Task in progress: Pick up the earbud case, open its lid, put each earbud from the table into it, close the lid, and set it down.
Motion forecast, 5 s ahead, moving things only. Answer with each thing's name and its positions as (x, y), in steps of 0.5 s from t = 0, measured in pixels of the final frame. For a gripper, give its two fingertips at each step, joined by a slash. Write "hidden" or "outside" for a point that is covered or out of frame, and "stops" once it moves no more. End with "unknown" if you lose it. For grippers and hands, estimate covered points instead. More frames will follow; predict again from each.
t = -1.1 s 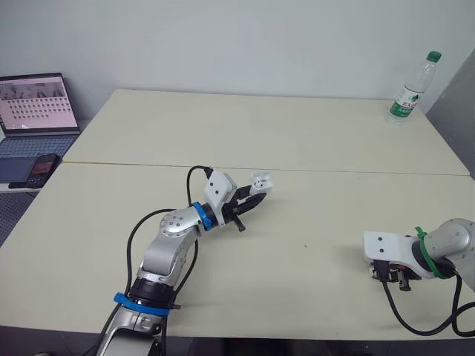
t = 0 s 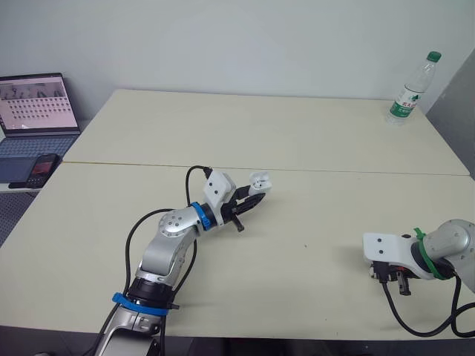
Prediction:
white earbud case: (260, 184) (267, 180) (275, 175) (277, 174) (277, 173) (278, 180) (285, 198) (290, 213) (287, 216) (282, 215) (278, 214)
white earbud: hidden hidden (294, 159) (286, 163) (285, 167) (285, 178) (288, 188) hidden hidden hidden hidden
white earbud: (256, 185) (263, 181) (271, 176) (273, 174) (274, 173) (273, 179) (275, 188) hidden hidden hidden hidden
left gripper: (265, 194)/(258, 185) (273, 189)/(266, 181) (282, 185)/(274, 177) (284, 182)/(276, 175) (285, 182)/(276, 176) (284, 190)/(277, 182) (291, 210)/(284, 200) (294, 222)/(289, 211) (291, 223)/(286, 214) (277, 219)/(267, 206) (258, 215)/(241, 193)
right gripper: (373, 257)/(375, 252) (330, 209)/(334, 204) (286, 163)/(292, 156) (280, 165)/(286, 159) (280, 171)/(290, 161) (289, 175)/(306, 161) (303, 183)/(309, 178) (301, 200)/(304, 197) (317, 202)/(319, 199) (336, 216)/(339, 212) (340, 237)/(344, 231)

